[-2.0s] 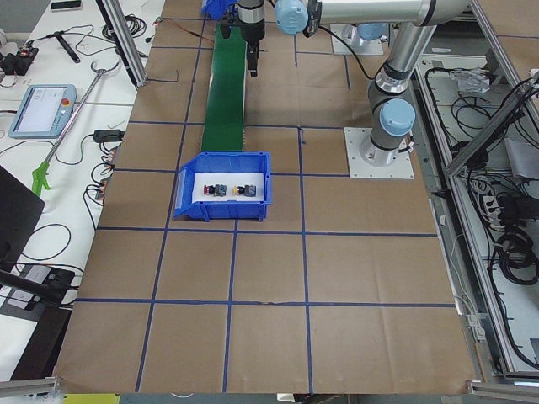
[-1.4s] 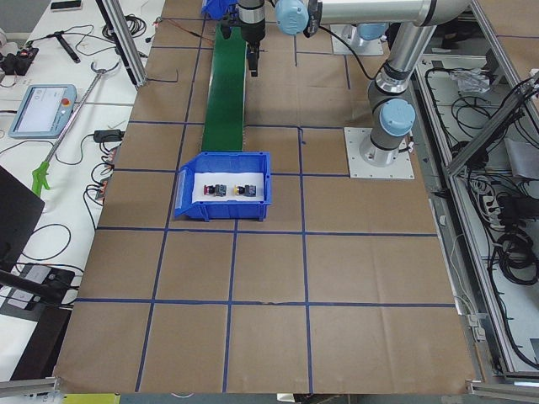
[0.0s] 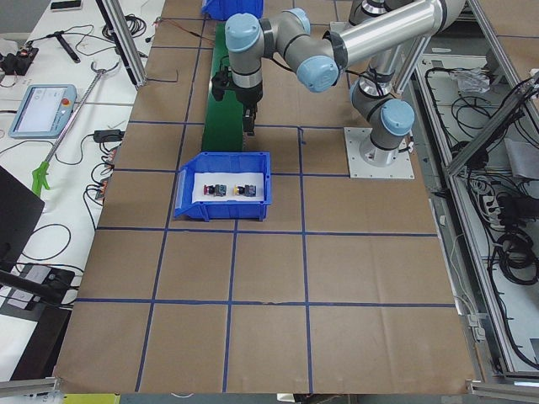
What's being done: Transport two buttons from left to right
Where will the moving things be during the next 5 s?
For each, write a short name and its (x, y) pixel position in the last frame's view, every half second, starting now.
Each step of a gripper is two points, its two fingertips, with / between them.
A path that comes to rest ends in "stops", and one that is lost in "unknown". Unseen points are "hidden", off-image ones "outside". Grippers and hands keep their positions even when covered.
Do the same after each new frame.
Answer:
yellow push button: (245, 191) (245, 191) (245, 191) (245, 191) (245, 191) (245, 191) (245, 192) (243, 186) (240, 173) (236, 154) (233, 135)
robot's left gripper: (252, 141)/(255, 119) (253, 168)/(255, 146) (249, 184)/(251, 162) (244, 195)/(246, 174) (245, 198)/(247, 178) (247, 199)/(249, 178) (247, 196)/(248, 185) (243, 194)/(244, 185) (244, 178)/(245, 169) (238, 159)/(240, 150) (228, 129)/(231, 121)

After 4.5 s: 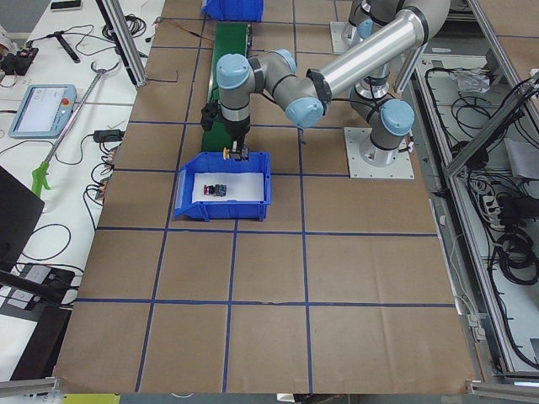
yellow push button: (236, 154) (233, 135) (230, 116) (229, 108) (227, 112) (227, 114) (226, 117) (226, 114) (226, 109) (227, 105) hidden
robot's left gripper: (239, 160)/(241, 150) (228, 130)/(231, 122) (231, 109)/(233, 102) (231, 114)/(233, 107) (229, 118)/(231, 111) (229, 120)/(230, 113) (225, 118)/(227, 103) (229, 103)/(232, 87) (232, 100)/(234, 83) (229, 124)/(233, 106) (224, 161)/(229, 140)

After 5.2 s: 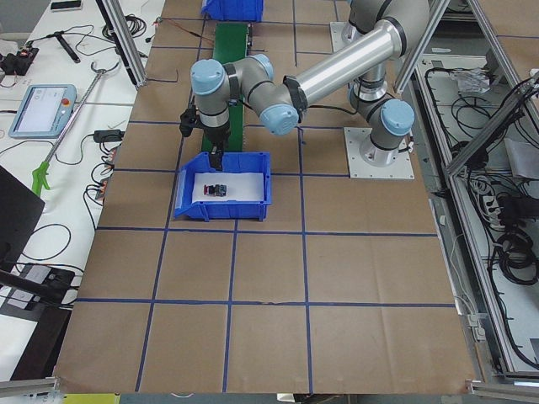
red push button: (215, 190) (215, 190) (215, 190) (214, 190) (213, 188) (212, 187) (213, 174) (216, 155) (219, 137) (221, 122) (222, 107)
robot's left gripper: (220, 169)/(225, 148) (214, 183)/(219, 162) (212, 194)/(217, 173) (213, 199)/(218, 178) (214, 199)/(218, 181) (212, 193)/(214, 183) (211, 184)/(213, 174) (217, 163)/(220, 153) (219, 141)/(221, 132) (220, 112)/(222, 103) (223, 98)/(225, 89)
robot's right gripper: outside outside outside outside outside outside outside (248, 3)/outside (238, 10)/outside (229, 21)/(230, 10) (229, 25)/(230, 14)

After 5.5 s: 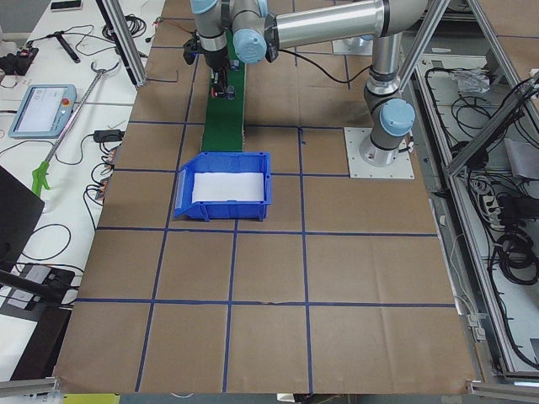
red push button: (223, 93) (224, 97) (223, 106) (221, 115) (221, 122) (222, 123) (222, 121) (223, 117) (223, 113) (224, 109) (224, 105)
robot's left gripper: (224, 97)/(226, 89) (225, 101)/(227, 93) (224, 110)/(226, 102) (221, 119)/(223, 111) (222, 126)/(224, 119) (223, 127)/(225, 119) (219, 123)/(224, 107) (235, 101)/(240, 84) (256, 85)/(259, 67) (256, 75)/(260, 58) (251, 77)/(255, 60)
robot's right gripper: (229, 29)/(230, 18) (230, 32)/(230, 21) (230, 32)/(231, 21) (230, 32)/(231, 21) (231, 37)/(232, 26) (231, 44)/(233, 33) (232, 49)/(233, 38) (233, 48)/(234, 42) (234, 20)/(234, 14) outside outside

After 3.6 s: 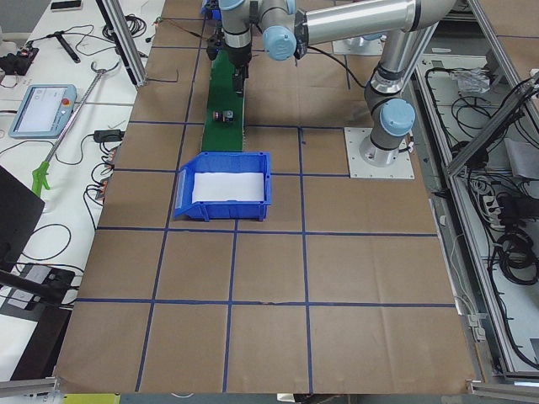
red push button: (223, 116) (223, 112) (224, 108) (224, 104) (225, 99) (225, 95) (225, 91) (225, 88) (226, 85) (226, 81) (226, 77)
robot's left gripper: (242, 96)/(246, 78) (257, 80)/(261, 63) (254, 76)/(258, 58) stops
robot's right gripper: (233, 45)/(233, 40) (236, 2)/outside outside outside outside (246, 2)/outside (247, 4)/outside outside outside outside outside

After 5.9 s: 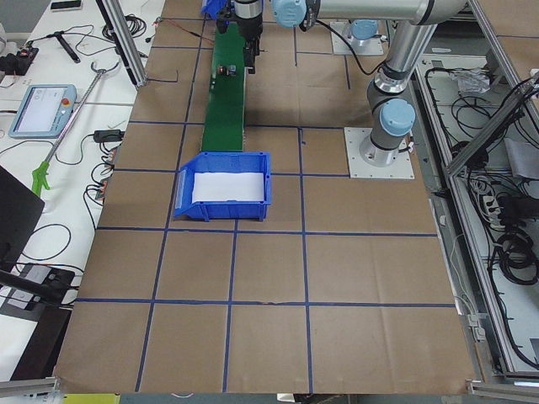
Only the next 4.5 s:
red push button: (227, 71) (227, 67) (227, 64) (227, 61) (228, 58) (228, 55) (228, 52) (228, 50) (229, 47) (229, 45)
robot's right gripper: outside outside outside (233, 11)/(235, 0) (230, 23)/(231, 12) (230, 30)/(231, 20) (230, 36)/(232, 27) (231, 41)/(233, 32) (230, 46)/(233, 36) (231, 47)/(234, 38)

